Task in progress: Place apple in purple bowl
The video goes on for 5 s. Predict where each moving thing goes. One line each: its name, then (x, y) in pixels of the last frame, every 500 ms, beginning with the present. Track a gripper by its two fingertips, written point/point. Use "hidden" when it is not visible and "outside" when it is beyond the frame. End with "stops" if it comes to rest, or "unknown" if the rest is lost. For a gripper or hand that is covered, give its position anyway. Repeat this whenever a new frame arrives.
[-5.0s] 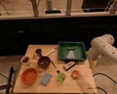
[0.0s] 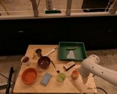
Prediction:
red apple: (75, 74) (75, 74) (75, 74) (75, 74) (75, 74) (75, 74) (75, 74) (75, 74) (75, 75) (76, 73) (78, 71)
robot's right gripper: (85, 83)/(76, 70) (84, 82)/(76, 70) (84, 82)/(75, 70) (84, 82)/(75, 70) (84, 82)/(75, 70) (84, 81)/(75, 70) (83, 81)/(74, 70) (82, 80)/(72, 70) (78, 78)/(74, 74) (77, 74)/(76, 74) (78, 71)/(77, 71)

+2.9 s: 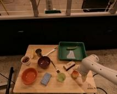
red apple: (75, 74) (75, 74) (75, 75) (76, 74) (78, 71) (76, 70) (73, 68) (70, 67) (67, 66) (64, 64) (61, 63)
robot's right gripper: (84, 81)/(74, 70) (82, 81)/(72, 70) (79, 78)/(73, 73) (77, 75)/(76, 74) (78, 72)/(77, 71) (78, 69)/(78, 68) (73, 68)/(72, 68) (70, 68)/(69, 67) (66, 67)/(65, 66) (62, 66)/(61, 66) (59, 64)/(58, 64)

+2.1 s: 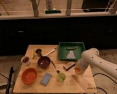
red apple: (78, 71) (75, 70) (72, 68) (69, 67) (66, 65) (63, 64) (60, 63) (57, 61) (54, 60) (51, 58) (48, 57)
robot's right gripper: (78, 71)/(77, 71) (78, 69)/(77, 68) (72, 68)/(72, 68) (68, 68)/(68, 67) (65, 67)/(64, 66) (61, 65)/(60, 65) (57, 64)/(57, 64) (55, 63)/(54, 62) (53, 61)/(52, 61) (51, 60)/(50, 60) (49, 58)/(48, 58)

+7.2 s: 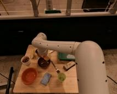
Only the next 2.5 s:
red apple: (46, 57) (45, 57) (44, 58) stops
robot's right gripper: (45, 58)/(44, 58) (43, 59)/(42, 58) (42, 59)/(41, 59) stops

